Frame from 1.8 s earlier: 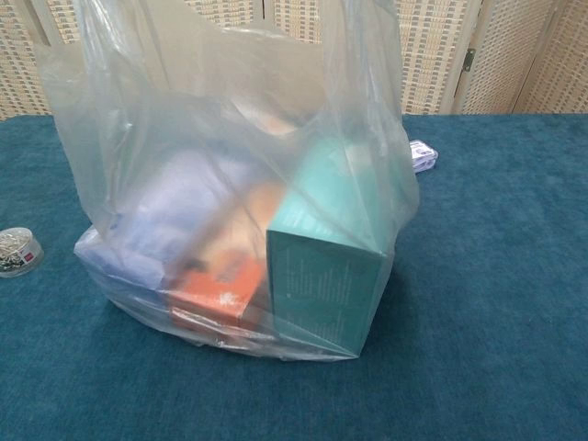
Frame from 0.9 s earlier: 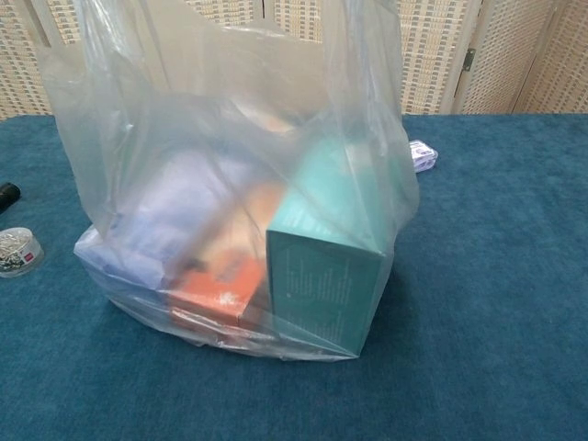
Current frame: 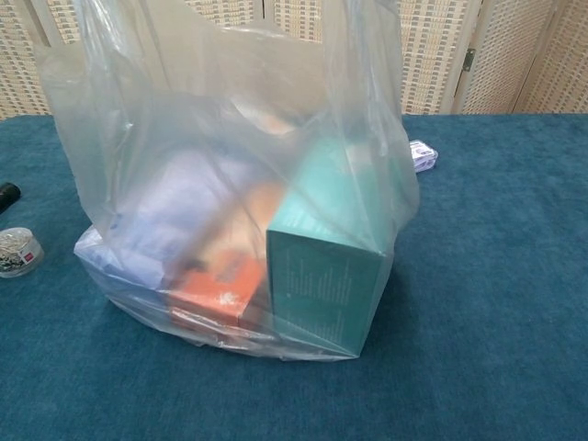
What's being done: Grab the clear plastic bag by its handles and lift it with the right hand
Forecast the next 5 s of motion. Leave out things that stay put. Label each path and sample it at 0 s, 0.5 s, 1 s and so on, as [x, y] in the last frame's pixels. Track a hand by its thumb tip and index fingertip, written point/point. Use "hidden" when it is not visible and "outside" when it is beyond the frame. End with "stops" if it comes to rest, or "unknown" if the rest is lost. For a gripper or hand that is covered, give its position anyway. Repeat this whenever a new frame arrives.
clear plastic bag with boxes: [239, 179] [239, 179] [244, 177] [245, 176] [238, 179] [233, 178] [232, 178] [231, 177] [225, 177] [220, 176] [210, 173]
black five-fingered robot hand: outside outside outside outside outside [586, 266]/[538, 70] [538, 239]/[436, 54] [442, 181]/[345, 22] [341, 120]/[275, 12] [274, 80]/[227, 12] [220, 22]/[168, 2]

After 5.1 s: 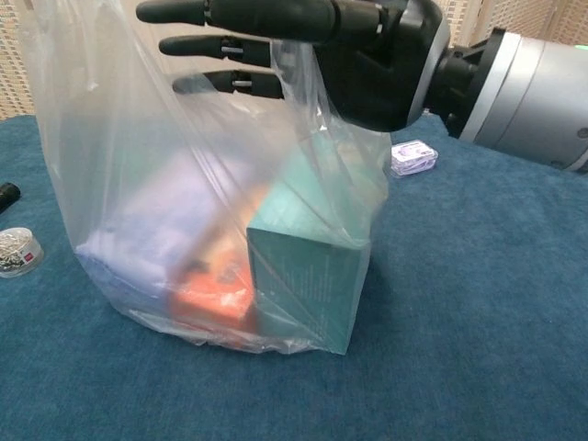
clear plastic bag with boxes: [208, 172] [205, 169] [210, 171] [220, 174] [227, 174] [230, 178] [229, 183] [229, 183] [228, 180] [227, 175] [227, 170]
black five-fingered robot hand: [210, 9]/[156, 0] [198, 0]/[161, 0] [145, 34]/[114, 4] [140, 27]/[118, 0] [113, 2]/[90, 0] [100, 3]/[71, 0] [96, 14]/[67, 0] [106, 11]/[101, 0] [121, 3]/[119, 0] [136, 0]/[135, 0] [151, 0]/[149, 0]

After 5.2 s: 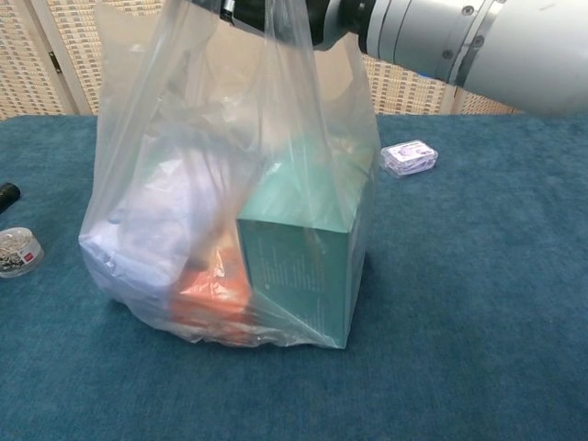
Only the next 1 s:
clear plastic bag with boxes: [228, 168] [248, 161] [256, 140]

